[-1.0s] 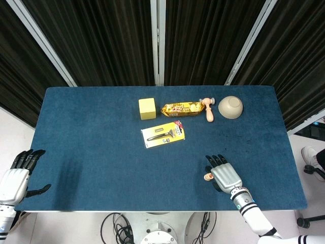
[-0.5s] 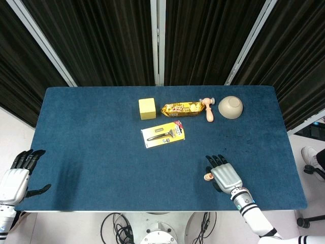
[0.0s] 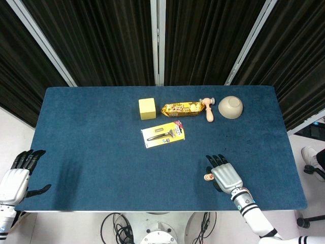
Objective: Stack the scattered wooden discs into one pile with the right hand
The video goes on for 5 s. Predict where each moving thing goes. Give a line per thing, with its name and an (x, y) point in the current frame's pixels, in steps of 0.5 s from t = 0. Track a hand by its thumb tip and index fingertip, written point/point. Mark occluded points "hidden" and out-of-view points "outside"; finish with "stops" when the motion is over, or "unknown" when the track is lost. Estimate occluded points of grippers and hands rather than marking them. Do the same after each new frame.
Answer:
right robot hand: (214, 180)/(208, 172) (213, 180)/(203, 162) (211, 180)/(199, 158) (210, 179)/(198, 158) (210, 179)/(198, 157) (209, 178)/(197, 157) (213, 180)/(201, 157) (220, 179)/(210, 159) (226, 179)/(219, 170) (223, 183)/(215, 173) (222, 183)/(214, 173)

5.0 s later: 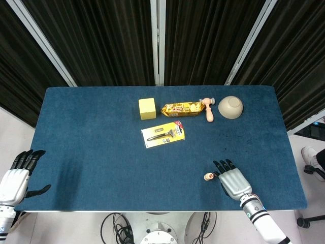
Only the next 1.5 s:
right robot hand: (222, 183)/(214, 173) (220, 183)/(213, 173) (239, 177)/(233, 164) (274, 175)/(273, 146)

